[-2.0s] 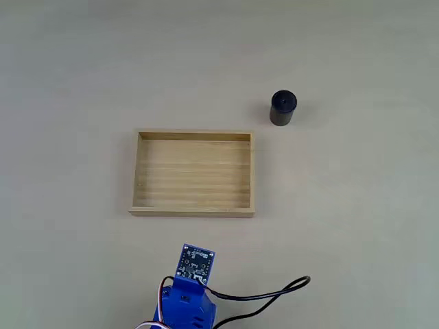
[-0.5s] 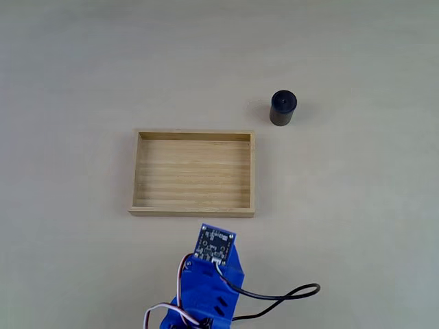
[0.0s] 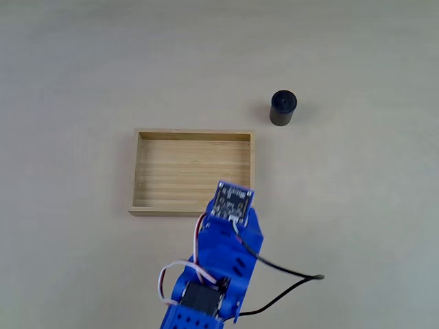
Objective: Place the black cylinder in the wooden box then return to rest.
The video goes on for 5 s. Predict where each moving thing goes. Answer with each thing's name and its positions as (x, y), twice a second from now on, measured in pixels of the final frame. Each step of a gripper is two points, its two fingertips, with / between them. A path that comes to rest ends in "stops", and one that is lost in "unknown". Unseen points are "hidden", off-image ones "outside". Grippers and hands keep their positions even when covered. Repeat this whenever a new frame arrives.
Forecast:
blue robot gripper: (218, 198)/(252, 207) (233, 164)/(267, 173) (248, 131)/(281, 140) (259, 109)/(293, 118) (263, 106)/(299, 114) (265, 105)/(302, 114) (267, 103)/(303, 112) (268, 99)/(304, 108) (270, 97)/(304, 105) (271, 97)/(302, 105) (272, 97)/(300, 104)

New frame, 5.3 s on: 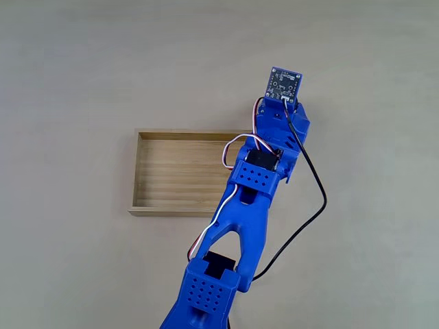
black cylinder: (283, 108) (283, 108) (270, 104) (248, 118) (221, 148) (200, 165) (196, 166) stops
blue robot gripper: (273, 97)/(299, 104) (273, 98)/(299, 105) (259, 97)/(286, 103) (236, 106)/(265, 111) (209, 138)/(239, 142) (186, 154)/(215, 156) (182, 156)/(211, 156) (181, 156)/(209, 156) (181, 155)/(209, 156) (181, 157)/(209, 158) (178, 157)/(209, 158)

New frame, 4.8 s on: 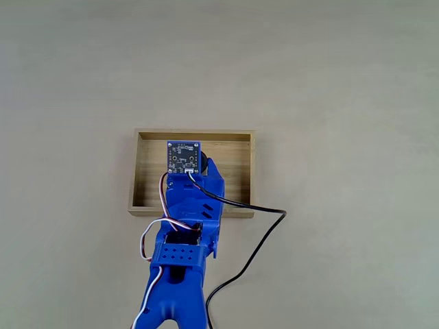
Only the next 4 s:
blue robot gripper: (181, 158)/(209, 158) (173, 156)/(209, 158) (171, 151)/(208, 153) (169, 146)/(207, 148) (172, 158)/(205, 160) (181, 196)/(203, 197) (191, 234)/(200, 234) (192, 249)/(198, 250) (190, 259)/(197, 260)

